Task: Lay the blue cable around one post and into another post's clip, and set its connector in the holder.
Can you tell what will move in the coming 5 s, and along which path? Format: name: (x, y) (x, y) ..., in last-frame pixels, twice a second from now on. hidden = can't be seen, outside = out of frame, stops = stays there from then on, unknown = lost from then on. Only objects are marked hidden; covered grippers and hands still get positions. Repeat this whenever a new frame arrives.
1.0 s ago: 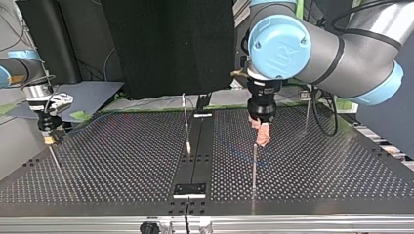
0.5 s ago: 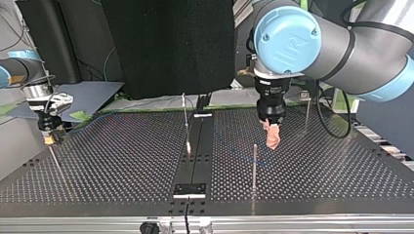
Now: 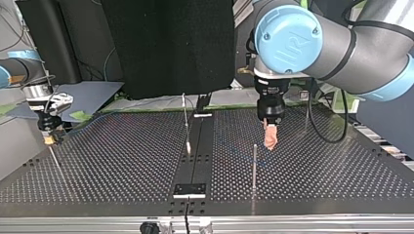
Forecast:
robot's left gripper: (269, 127) (268, 126) (266, 125) (253, 115) (238, 105) (234, 92) (236, 82) (239, 72) (243, 61) (244, 44) (241, 40)

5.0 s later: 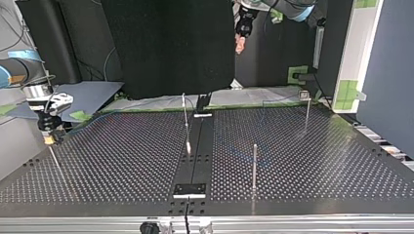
robot's left gripper: (241, 40) (235, 50) (239, 57) (237, 62) stops

